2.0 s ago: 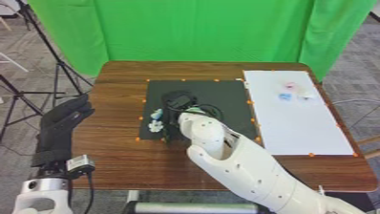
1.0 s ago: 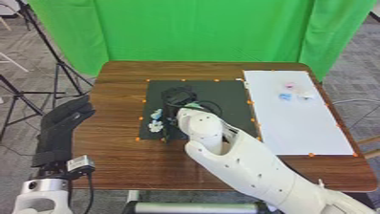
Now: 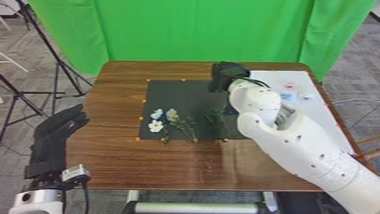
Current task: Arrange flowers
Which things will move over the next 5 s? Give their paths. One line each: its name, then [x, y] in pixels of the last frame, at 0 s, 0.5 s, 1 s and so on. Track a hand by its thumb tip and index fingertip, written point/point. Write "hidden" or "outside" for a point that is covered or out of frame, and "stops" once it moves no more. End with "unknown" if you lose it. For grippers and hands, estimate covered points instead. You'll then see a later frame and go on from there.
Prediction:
right hand: [221, 91]/[210, 89] [254, 92]/[244, 90] [282, 92]/[272, 91] [289, 92]/[281, 90] [294, 93]/[287, 91] [285, 99]/[278, 97] [285, 100]/[280, 99] [283, 97]/[278, 96] [280, 92]/[275, 90] [252, 89]/[247, 86] [218, 99]/[213, 96]

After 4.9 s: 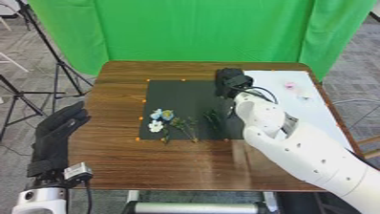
right hand: [224, 97]/[218, 94] [195, 108]/[191, 105] [194, 113]/[189, 110] [192, 117]/[188, 114] [192, 119]/[187, 116] [192, 118]/[187, 115] [189, 119]/[184, 116] [188, 119]/[183, 116] [189, 118]/[182, 115] [189, 116]/[179, 113] [205, 98]/[193, 95]

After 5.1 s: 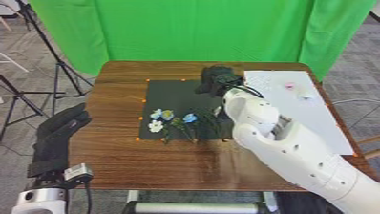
white flower: [306, 95] hidden hidden [306, 95] hidden hidden hidden hidden [268, 87] [231, 90] [207, 102]
right hand: [210, 94]/[197, 91] [255, 88]/[244, 86] [294, 87]/[285, 86] [307, 90]/[298, 88] [307, 95]/[300, 94] [304, 100]/[298, 99] [306, 98]/[301, 97] [301, 93]/[296, 91] [272, 88]/[267, 85] [237, 91]/[232, 88] [212, 103]/[207, 100]

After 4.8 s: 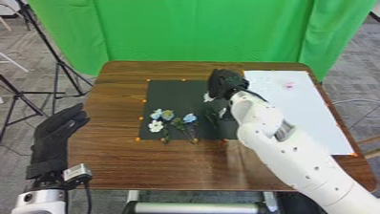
white flower: [210, 96] [201, 111] [206, 108] [210, 110] stops
right hand: [216, 97]/[211, 94] [207, 111]/[201, 108] [211, 108]/[206, 105] [214, 110]/[209, 107] [216, 110]/[206, 105] [223, 102]/[212, 98] [238, 91]/[227, 89] [270, 84]/[258, 84] [286, 83]/[275, 84] [289, 85]/[280, 87] [289, 89]/[283, 90]

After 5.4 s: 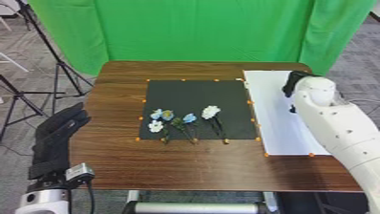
pink flower: hidden hidden hidden [275, 88] [256, 93] [242, 107] [234, 116] [228, 121] stops
right hand: [289, 94]/[286, 92] [288, 93]/[284, 91] [288, 92]/[283, 90] [280, 91]/[276, 88] [263, 96]/[259, 94] [250, 110]/[246, 106] [241, 118]/[237, 114] [236, 122]/[232, 118] [237, 122]/[232, 118] [239, 122]/[234, 114] [246, 119]/[239, 110]

